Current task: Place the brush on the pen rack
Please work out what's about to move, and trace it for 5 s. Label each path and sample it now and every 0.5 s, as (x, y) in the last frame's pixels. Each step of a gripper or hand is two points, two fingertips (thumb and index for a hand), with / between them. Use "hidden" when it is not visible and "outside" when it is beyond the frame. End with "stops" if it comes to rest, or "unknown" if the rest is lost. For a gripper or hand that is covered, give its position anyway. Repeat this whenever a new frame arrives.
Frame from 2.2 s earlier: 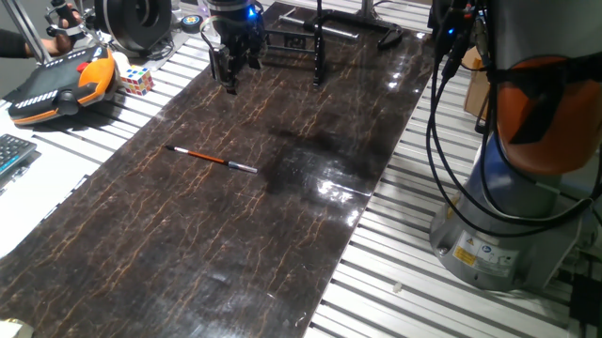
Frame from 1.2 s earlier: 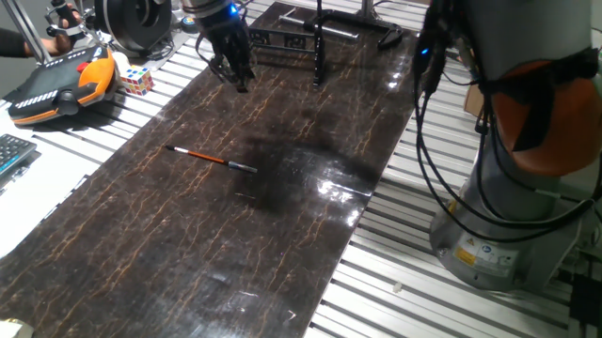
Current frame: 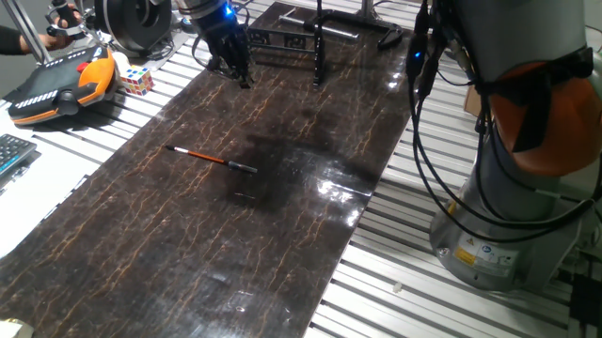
human hand: (63, 31)/(74, 13) (57, 23)/(71, 8) (46, 11)/(55, 5) (37, 10)/(47, 4) (32, 17)/(45, 9) (36, 23)/(50, 11) (32, 13)/(46, 4) (30, 13)/(44, 4) (30, 15)/(44, 6) (31, 19)/(46, 7) (32, 20)/(48, 8)
gripper: (247, 83)/(247, 83) (247, 83)/(247, 83) (247, 83)/(247, 83) (245, 85)/(245, 85) (222, 105)/(222, 105) (219, 125)/(219, 125) (218, 133)/(218, 133) (217, 134)/(217, 134) (210, 145)/(213, 142) (207, 155)/(215, 146) (207, 160)/(215, 151)

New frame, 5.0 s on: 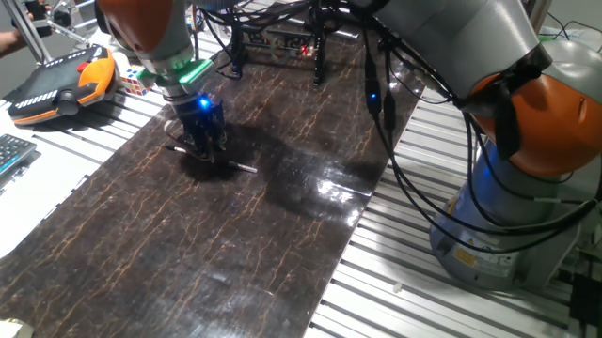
orange and black calligraphy brush: (212, 159) (212, 159) (212, 159) (212, 159) (210, 158) (209, 151) (211, 138) (217, 122) (219, 105) (222, 95) (219, 91)
human hand: (32, 20)/(48, 8) (33, 21)/(49, 10) (33, 22)/(49, 12) (33, 23)/(48, 13) (31, 21)/(46, 11) (28, 17)/(43, 8) (26, 11)/(39, 4) (24, 6)/(37, 2) outside outside outside
gripper: (207, 160)/(215, 151) (207, 162)/(215, 154) (208, 163)/(215, 155) (210, 163)/(214, 158) (210, 161)/(210, 160) (207, 154)/(208, 153) (207, 138)/(209, 137) (213, 123)/(214, 122) (214, 105)/(216, 105) (218, 93)/(220, 92) (220, 88)/(221, 88)

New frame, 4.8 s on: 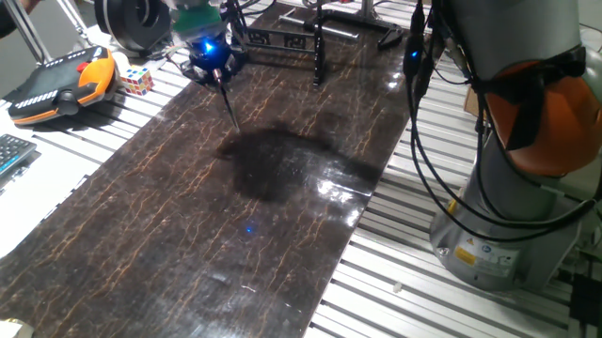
orange and black calligraphy brush: (223, 91) (215, 92) (215, 97) (216, 94) (225, 78) (242, 64) (250, 53) (244, 56) (241, 55) (249, 47) (257, 40)
gripper: (220, 89)/(222, 89) (213, 93)/(215, 92) (213, 92)/(214, 92) (212, 92)/(214, 92) (227, 71)/(229, 71) (243, 56)/(245, 56) (249, 44)/(251, 44) (245, 47)/(247, 47) (245, 46)/(247, 47) (255, 40)/(257, 40) (261, 25)/(263, 25)

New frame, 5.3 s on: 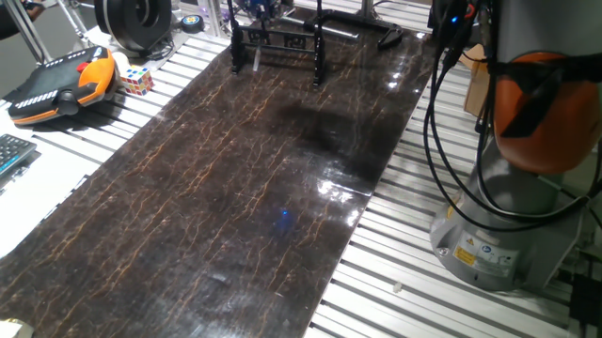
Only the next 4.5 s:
orange and black calligraphy brush: (262, 35) (266, 32) (269, 29) (275, 26) (282, 22) (286, 20) (289, 19) stops
human hand: (27, 9)/(40, 9) (28, 9)/(42, 9) (29, 9)/(43, 9) (29, 9)/(43, 8) (29, 9)/(43, 8) (29, 11)/(43, 10) (29, 15)/(43, 11) (28, 18)/(42, 13) (30, 22)/(44, 15) (31, 24)/(45, 16)
gripper: (265, 24)/(266, 25) (270, 22)/(272, 22) (272, 20)/(274, 20) (275, 20)/(276, 20) (273, 24)/(275, 25) (271, 25)/(277, 26) (265, 40)/(265, 40) (252, 55)/(252, 55) (247, 75)/(247, 75) (254, 87)/(254, 87)

